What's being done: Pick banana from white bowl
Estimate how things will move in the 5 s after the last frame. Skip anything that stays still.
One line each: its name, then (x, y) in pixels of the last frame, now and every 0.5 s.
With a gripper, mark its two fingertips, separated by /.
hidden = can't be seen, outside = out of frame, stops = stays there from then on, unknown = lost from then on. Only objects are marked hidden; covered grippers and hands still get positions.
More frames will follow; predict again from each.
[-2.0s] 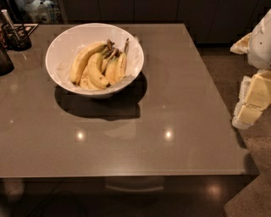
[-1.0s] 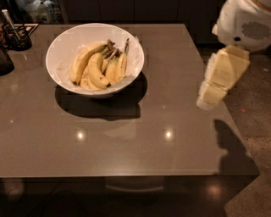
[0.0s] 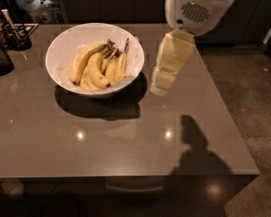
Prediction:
robot gripper: (157, 93)/(172, 22) (136, 89)/(149, 22) (128, 87)/(143, 21) (112, 85)/(129, 23) (88, 80)/(109, 26) (80, 76)/(114, 31) (73, 73)/(119, 35) (69, 74)/(114, 41) (71, 76)/(114, 48) (73, 77)/(114, 54) (75, 79)/(113, 58)

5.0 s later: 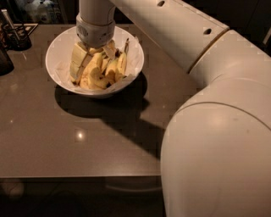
curved yellow banana: (97, 70) (97, 70) (97, 70) (97, 70) (97, 71) (97, 71) (96, 67) (93, 62) (90, 61) (87, 58) (91, 63)
robot gripper: (75, 79)/(113, 58) (77, 78)/(110, 61) (79, 78)/(109, 64) (82, 79)/(108, 67) (86, 77)/(103, 70) (86, 77)/(102, 71) (86, 74)/(99, 65) (84, 72)/(97, 62) (84, 74)/(96, 63) (80, 71)/(93, 60) (83, 77)/(95, 65)

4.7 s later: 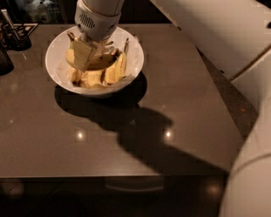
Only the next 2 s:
curved yellow banana: (88, 58) (93, 66) (97, 70) (104, 73) (117, 79)
robot gripper: (81, 70)/(93, 59) (84, 81)/(96, 68) (88, 85)/(100, 73) (93, 89)/(105, 77) (103, 97)/(116, 84)

